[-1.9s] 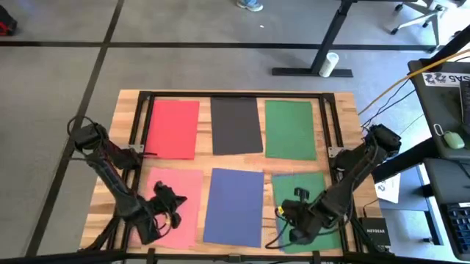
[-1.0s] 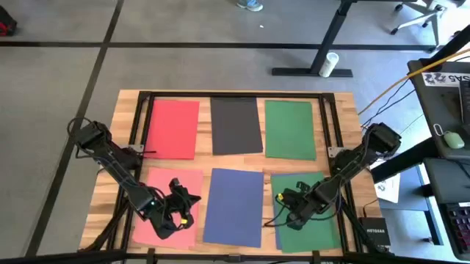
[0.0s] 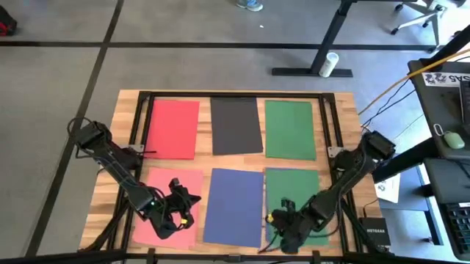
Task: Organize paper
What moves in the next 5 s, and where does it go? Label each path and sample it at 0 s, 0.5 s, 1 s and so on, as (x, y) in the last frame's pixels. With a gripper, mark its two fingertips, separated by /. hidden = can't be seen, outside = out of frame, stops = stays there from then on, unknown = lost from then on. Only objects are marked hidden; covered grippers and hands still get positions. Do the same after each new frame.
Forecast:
green paper sheet: (295, 206) (292, 211) (294, 211) (297, 213) (298, 203) (292, 173) (287, 144) (287, 132) (290, 129) stops
right gripper: (272, 221)/(275, 218) (272, 240)/(275, 237) (274, 239)/(277, 236) (276, 240)/(278, 238) (275, 229)/(277, 228) (270, 202)/(271, 200) (264, 174)/(266, 172) (264, 160)/(265, 158) (267, 156)/(268, 154) stops

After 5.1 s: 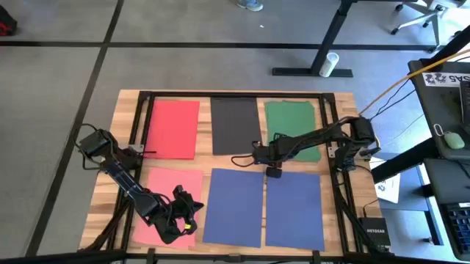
left gripper: (204, 204)/(203, 206) (204, 204)/(203, 206) (204, 204)/(203, 206) (204, 204)/(203, 206) (204, 204)/(203, 206) (203, 204)/(203, 206) (203, 204)/(203, 206) (204, 206)/(203, 208) (205, 210)/(204, 212) (206, 214)/(205, 216) (207, 214)/(206, 216)
right gripper: (269, 155)/(271, 153) (267, 154)/(268, 150) (261, 148)/(261, 144) (264, 150)/(264, 146) (266, 152)/(266, 148) (268, 153)/(268, 148) (270, 151)/(270, 147) (270, 162)/(270, 158) (270, 194)/(271, 190) (271, 225)/(273, 222) (269, 233)/(272, 229)

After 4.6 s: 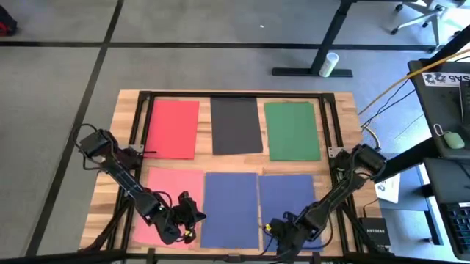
blue paper sheet: (230, 210) (228, 211) (226, 211) (226, 211) (226, 211) (224, 209) (221, 204) stops
blue paper sheet: (289, 213) (287, 209) (285, 206) (285, 211) (286, 215) (278, 214) (269, 212) (262, 213) (248, 208) (256, 209) (275, 212)
blue paper sheet: (289, 213) (287, 209) (286, 207) (285, 211) (286, 215) (279, 214) (270, 212) (274, 213) (278, 209) stops
right gripper: (271, 232)/(273, 228) (269, 233)/(272, 230) (267, 235)/(270, 232) (264, 237)/(267, 234) (263, 240)/(265, 237) (257, 240)/(258, 238) (248, 239)/(250, 236) (243, 240)/(245, 237) (233, 235)/(234, 232) (238, 238)/(240, 236) (254, 243)/(256, 241)

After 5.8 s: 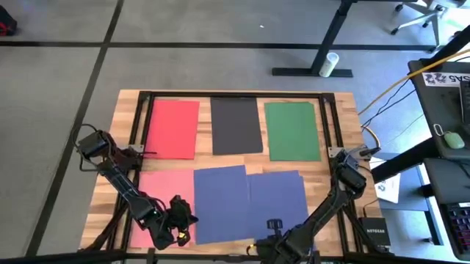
blue paper sheet: (222, 204) (222, 204) (222, 204) (223, 203) (227, 202) (232, 202) (232, 202) (230, 201) (226, 199) (225, 199) (240, 205)
blue paper sheet: (280, 210) (280, 210) (280, 210) (280, 211) (284, 212) (290, 214) stops
blue paper sheet: (278, 209) (278, 209) (278, 209) (279, 209) (283, 211) (289, 213) stops
left gripper: (198, 219)/(198, 221) (199, 218)/(198, 220) (200, 217)/(199, 219) (200, 217)/(199, 219) (199, 218)/(199, 221) (201, 229)/(200, 231) (202, 234)/(200, 238) (202, 230)/(201, 234) (201, 228)/(201, 232) (204, 227)/(204, 230) (221, 231)/(220, 234)
right gripper: (259, 245)/(261, 242) (255, 238)/(257, 235) (245, 219)/(247, 216) (236, 199)/(238, 196) (241, 199)/(242, 196) (246, 201)/(248, 198) (247, 202)/(248, 199) (247, 203)/(248, 200) (246, 203)/(248, 200) (248, 204)/(249, 201) (256, 208)/(258, 206)

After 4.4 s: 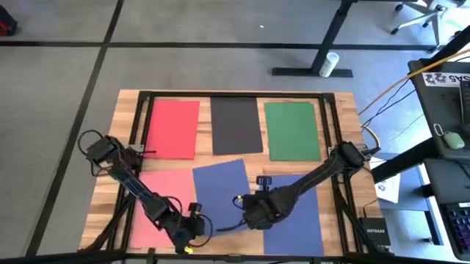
blue paper sheet: (222, 198) (237, 204) (251, 210) (265, 214) (273, 211) (277, 215) (280, 213) (283, 212) stops
left gripper: (201, 227)/(201, 230) (217, 231)/(217, 233) (234, 234)/(233, 237) (249, 237)/(248, 239) (258, 236)/(257, 238) (262, 240)/(261, 242) (265, 238)/(264, 240) (267, 237)/(267, 239) (265, 232)/(264, 235) (255, 217)/(253, 223) (259, 211)/(258, 216)
right gripper: (246, 203)/(248, 200) (254, 208)/(256, 205) (263, 212)/(264, 209) (270, 215)/(272, 212) (273, 214)/(275, 211) (273, 214)/(275, 211) (273, 214)/(275, 211) (273, 214)/(275, 211) (276, 215)/(277, 212) (291, 214)/(292, 211) (306, 202)/(308, 200)

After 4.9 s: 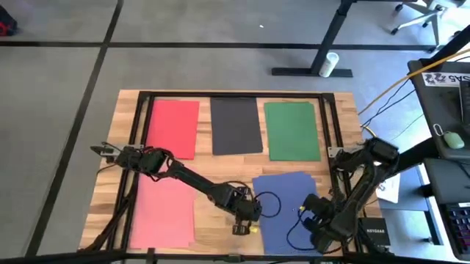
left gripper: (258, 209)/(256, 214) (266, 218)/(265, 222) (276, 234)/(275, 236) (274, 255)/(273, 257) (268, 262)/(267, 263) (266, 262)/(264, 263) (259, 262)/(257, 263) (254, 262)/(252, 263) (246, 249)/(245, 251) (230, 224)/(229, 226) (217, 202)/(217, 204)
right gripper: (305, 203)/(306, 200) (311, 200)/(313, 197) (311, 200)/(312, 198) (304, 210)/(305, 208) (300, 220)/(301, 218) (292, 224)/(293, 222) (276, 217)/(276, 215) (257, 201)/(257, 199) (252, 189)/(252, 187) (261, 181)/(260, 179) (273, 173)/(272, 171)

